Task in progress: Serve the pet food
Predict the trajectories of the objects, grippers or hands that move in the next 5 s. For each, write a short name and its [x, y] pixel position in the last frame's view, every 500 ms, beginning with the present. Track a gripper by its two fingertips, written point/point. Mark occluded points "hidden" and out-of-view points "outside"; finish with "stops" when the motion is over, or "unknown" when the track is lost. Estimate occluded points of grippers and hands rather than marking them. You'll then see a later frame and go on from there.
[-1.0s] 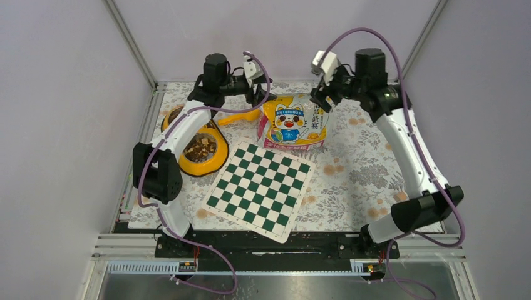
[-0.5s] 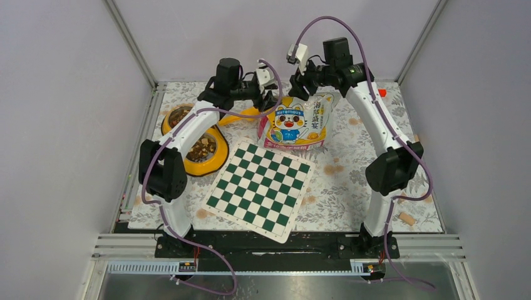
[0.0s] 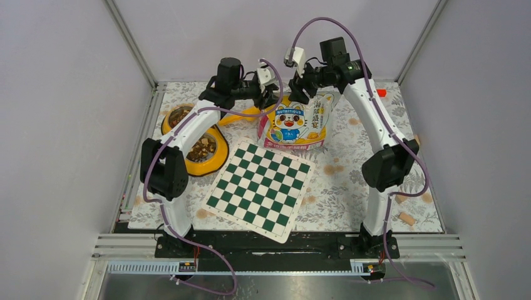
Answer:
robot's left gripper: [279, 89]/[282, 100] [283, 91]/[284, 95] [283, 93]/[283, 93] [280, 95]/[280, 96] [269, 97]/[269, 98] [266, 97]/[267, 98] [260, 98]/[260, 98] [252, 78]/[258, 93] [234, 68]/[250, 82] [218, 70]/[237, 82] [209, 75]/[230, 84]
robot's right gripper: [288, 100]/[293, 86] [287, 95]/[287, 95] [288, 95]/[288, 95] [292, 97]/[292, 97] [308, 95]/[308, 94] [318, 94]/[318, 93] [353, 88]/[354, 87] [354, 90]/[368, 77] [298, 93]/[306, 78] [289, 93]/[289, 93] [304, 95]/[304, 95]

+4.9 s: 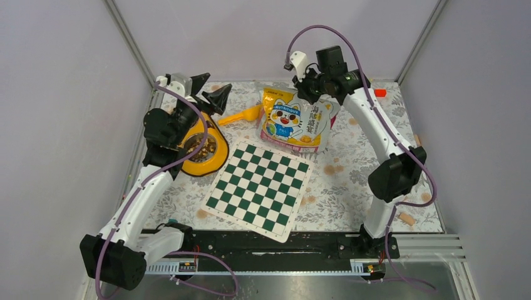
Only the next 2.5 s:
yellow pet food bag: [296, 119] [337, 134] [367, 144] [371, 145] stops
robot's left gripper: [210, 74]/[230, 83] [211, 83]/[230, 92] [201, 95]/[223, 99] [159, 120]/[186, 110] [143, 148]/[169, 133] [137, 160]/[161, 145]
robot's right gripper: [300, 94]/[300, 94] [349, 101]/[349, 101] [359, 104]/[377, 97] [372, 100]/[400, 98] [442, 133]/[471, 154] [442, 146]/[470, 168]

